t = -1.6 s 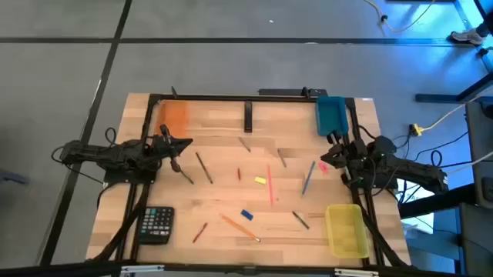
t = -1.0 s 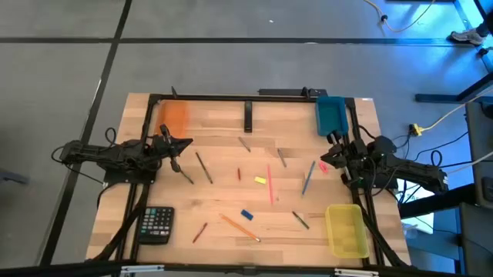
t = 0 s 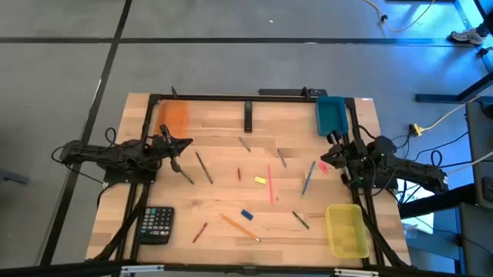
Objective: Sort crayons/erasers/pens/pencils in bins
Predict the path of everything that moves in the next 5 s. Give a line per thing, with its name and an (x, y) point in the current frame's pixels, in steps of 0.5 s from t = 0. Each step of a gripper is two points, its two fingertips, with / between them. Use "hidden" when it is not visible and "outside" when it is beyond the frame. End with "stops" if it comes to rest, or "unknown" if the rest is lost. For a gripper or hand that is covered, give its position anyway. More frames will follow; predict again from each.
robot's left gripper: (193, 140)/(193, 140) (193, 140)/(193, 140) (193, 141)/(193, 141) (193, 140)/(193, 140) (191, 134)/(191, 134) (188, 129)/(190, 132) (180, 122)/(183, 126) (198, 121)/(201, 125) (225, 119)/(228, 123) (245, 129)/(247, 133) (248, 143)/(248, 148)
robot's right gripper: (321, 158)/(321, 157) (321, 158)/(321, 157) (321, 158)/(321, 157) (328, 156)/(328, 154) (328, 134)/(328, 133) (328, 109)/(329, 109) (320, 105)/(321, 104) (306, 104)/(307, 103) (306, 105)/(307, 104) (304, 107)/(305, 106) (298, 114)/(300, 112)

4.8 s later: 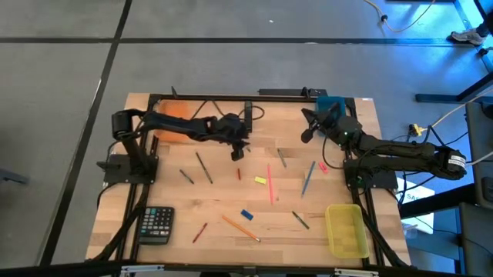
gray crayon: (244, 144) (244, 144) (244, 144) (244, 144) (245, 143) (246, 143) (246, 140) (243, 133) (235, 127) (241, 133) (241, 133)
robot's left gripper: (248, 140)/(249, 145) (245, 141)/(246, 146) (248, 138)/(248, 142) (246, 139)/(245, 146) (244, 145)/(241, 151) (240, 144)/(240, 146) (239, 143)/(240, 145) (225, 128)/(226, 129) (233, 126)/(234, 128) (236, 133)/(238, 138) (234, 134)/(234, 135)
robot's right gripper: (301, 110)/(302, 110) (295, 118)/(301, 111) (295, 118)/(302, 109) (295, 117)/(303, 109) (294, 115)/(300, 107) (291, 117)/(297, 108) (289, 125)/(294, 117) (287, 133)/(291, 123) (287, 133)/(292, 124) stops

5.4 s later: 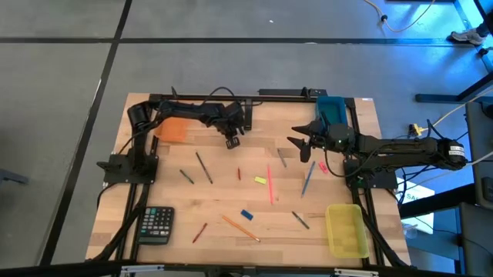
gray crayon: (241, 134) (222, 125) (204, 117) (191, 115) (186, 120) (181, 125) stops
robot's left gripper: (234, 136)/(234, 137) (219, 129)/(219, 130) (181, 106)/(181, 106) (171, 121)/(172, 122) (173, 121)/(177, 123) (207, 112)/(209, 115) (256, 157)/(256, 161) (272, 178)/(270, 182) (271, 185)/(268, 188) (270, 186)/(268, 189) (269, 184)/(269, 185)
robot's right gripper: (287, 137)/(292, 129) (287, 137)/(292, 128) (288, 138)/(292, 130) (288, 138)/(292, 130) (288, 138)/(292, 130) (295, 145)/(298, 135) (301, 141)/(304, 132) (301, 149)/(304, 139) stops

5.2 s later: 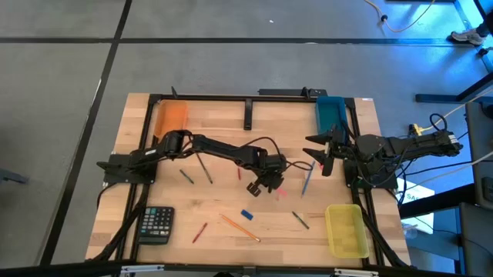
pink pen: (272, 182) (270, 165) hidden (224, 175) hidden (244, 160) (286, 172) (312, 181) (328, 190) (327, 201) (327, 206)
robot's left gripper: (271, 182)/(271, 182) (269, 162)/(269, 163) (245, 156)/(245, 156) (207, 182)/(207, 182) (191, 179)/(191, 179) (247, 160)/(248, 161) (289, 174)/(289, 174) (317, 185)/(317, 185) (334, 192)/(334, 193) (334, 205)/(334, 206) (337, 210)/(337, 211)
robot's right gripper: (303, 149)/(306, 138) (304, 145)/(307, 135) (307, 150)/(310, 139) (310, 149)/(313, 139) (310, 148)/(313, 137) (311, 146)/(314, 135) (311, 148)/(313, 137) (322, 138)/(324, 126) (309, 138)/(313, 125) (305, 137)/(309, 124) (299, 140)/(303, 128)

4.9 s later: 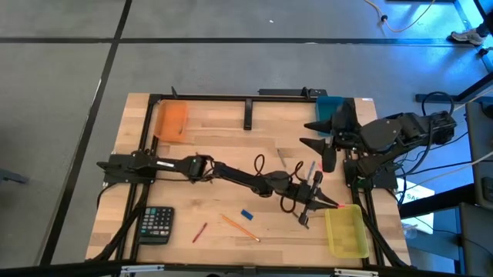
pink pen: (327, 204) (327, 212) (327, 219) (326, 222) (330, 221) (330, 223) (330, 225) (330, 225) hidden hidden hidden
robot's left gripper: (338, 207)/(338, 208) (333, 215)/(333, 215) (330, 220)/(329, 221) (327, 223)/(327, 223) (330, 222)/(330, 223) (331, 225)/(330, 225) (330, 226)/(330, 226) (331, 219)/(330, 223) (329, 207)/(327, 214) (326, 210)/(324, 217) (324, 210)/(322, 217)
robot's right gripper: (300, 139)/(305, 126) (306, 170)/(309, 159) (321, 209)/(327, 200) (329, 221)/(334, 211) (338, 220)/(344, 210) (341, 232)/(348, 222) (341, 234)/(344, 228) (349, 228)/(350, 227) (370, 225)/(371, 224) (378, 238)/(379, 236) (376, 244)/(377, 242)

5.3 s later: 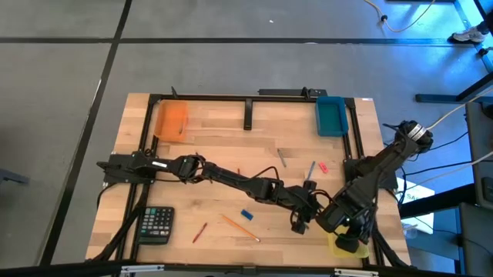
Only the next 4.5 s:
robot's left gripper: (324, 210)/(322, 217) (324, 209)/(322, 216) (321, 202)/(320, 210) (309, 193)/(307, 200) (309, 175)/(310, 181) (311, 168)/(313, 174) (310, 174)/(312, 180) (306, 176)/(308, 182) (310, 178)/(313, 184) (306, 178)/(307, 184)
robot's right gripper: (366, 244)/(367, 243) (352, 235)/(356, 229) (361, 223)/(366, 217) (328, 194)/(334, 190) (318, 171)/(324, 167) (308, 159)/(314, 155) (308, 161)/(315, 157) stops

